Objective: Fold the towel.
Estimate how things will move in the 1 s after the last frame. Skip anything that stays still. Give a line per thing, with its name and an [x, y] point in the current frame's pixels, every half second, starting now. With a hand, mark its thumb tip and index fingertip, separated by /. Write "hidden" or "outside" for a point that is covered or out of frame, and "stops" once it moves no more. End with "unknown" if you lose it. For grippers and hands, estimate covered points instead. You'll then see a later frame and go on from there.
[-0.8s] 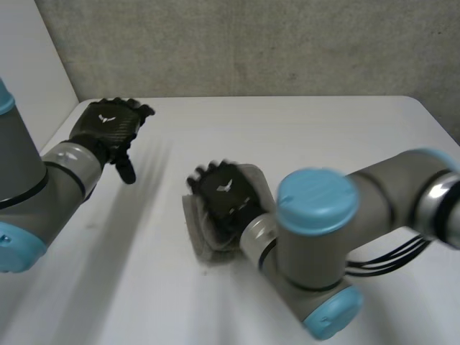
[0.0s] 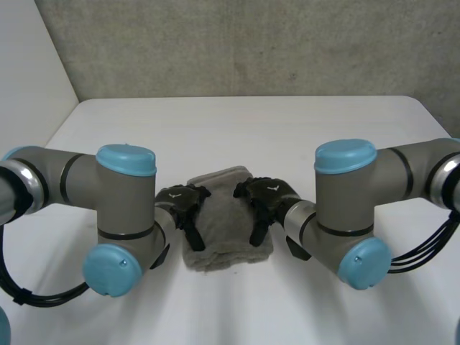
gray towel: [229, 216] [229, 216] [238, 152]
left black-gloved robot hand: [199, 248]/[209, 193] [143, 172]/[154, 91] [109, 125]/[115, 28]
right black-gloved robot hand: [254, 243]/[236, 194] [321, 167]/[309, 100] [360, 134]/[355, 59]
human hand: outside [279, 169]/[263, 168] [261, 119]/[249, 115]

